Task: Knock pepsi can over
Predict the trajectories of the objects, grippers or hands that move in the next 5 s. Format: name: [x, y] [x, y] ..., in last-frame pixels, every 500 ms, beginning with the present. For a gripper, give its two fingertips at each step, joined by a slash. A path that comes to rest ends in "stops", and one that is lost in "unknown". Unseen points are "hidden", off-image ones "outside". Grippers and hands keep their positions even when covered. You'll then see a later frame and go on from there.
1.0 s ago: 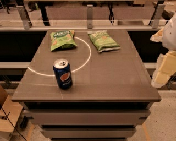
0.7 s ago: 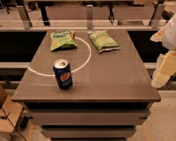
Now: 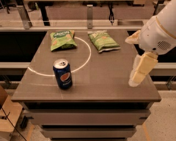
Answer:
blue Pepsi can: [63, 74] [63, 74] [63, 74] [63, 74] [63, 74] [63, 74] [63, 74] [60, 72] [58, 69] [62, 64] [70, 63]
robot gripper: [132, 84]/[126, 41] [114, 84]/[108, 42] [103, 83]/[98, 44] [93, 83]/[92, 45] [83, 83]/[84, 49] [74, 84]/[75, 54] [66, 85]/[67, 56] [60, 80]/[61, 60] [57, 74]/[59, 62] [60, 70]/[62, 58] [68, 68]/[70, 58]

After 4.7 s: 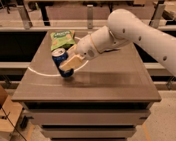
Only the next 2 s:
blue Pepsi can: [63, 63] [73, 63] [84, 64] [92, 66] [94, 65]
robot gripper: [61, 68]/[63, 57] [72, 69]/[73, 58] [82, 69]/[83, 59] [91, 73]/[92, 60] [94, 76]/[94, 56]

